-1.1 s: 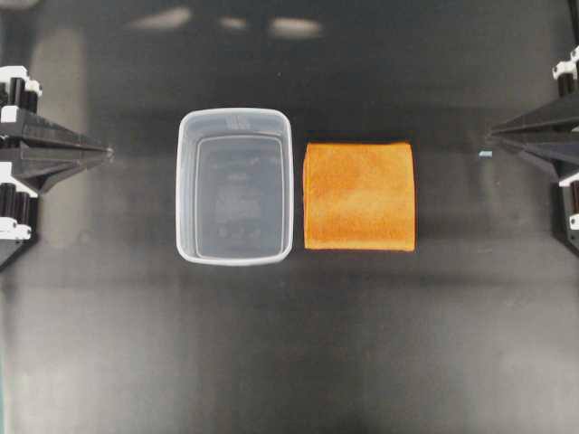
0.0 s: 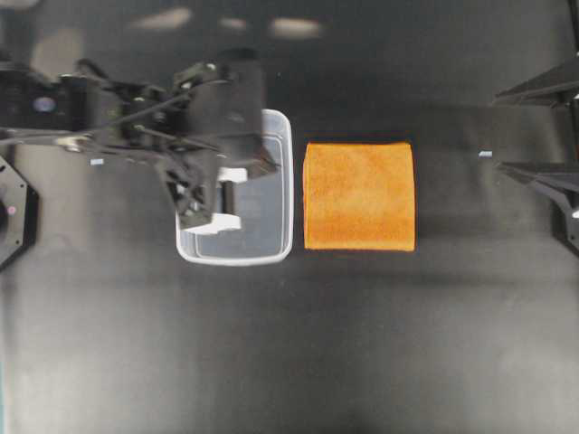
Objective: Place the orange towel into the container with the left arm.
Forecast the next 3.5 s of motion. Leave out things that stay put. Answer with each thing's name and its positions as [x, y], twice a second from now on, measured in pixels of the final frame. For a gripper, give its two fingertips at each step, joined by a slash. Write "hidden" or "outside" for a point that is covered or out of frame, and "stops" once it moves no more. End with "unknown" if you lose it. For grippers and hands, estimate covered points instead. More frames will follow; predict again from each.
orange towel: [359, 196] [359, 196] [359, 196] [362, 195] [358, 188] [288, 165] [257, 161] [235, 162]
robot's left gripper: [273, 161]/[273, 168] [331, 146]/[335, 211] [362, 164]/[360, 220] [361, 183]/[359, 224] [391, 177]/[391, 186] [301, 157]/[301, 167] [235, 161]/[235, 170] [233, 157]/[233, 166]
robot's right gripper: [508, 176]/[498, 93] [543, 171]/[529, 89] [540, 176]/[527, 95] [540, 177]/[526, 96] [554, 173]/[539, 92] [566, 168]/[551, 86] stops

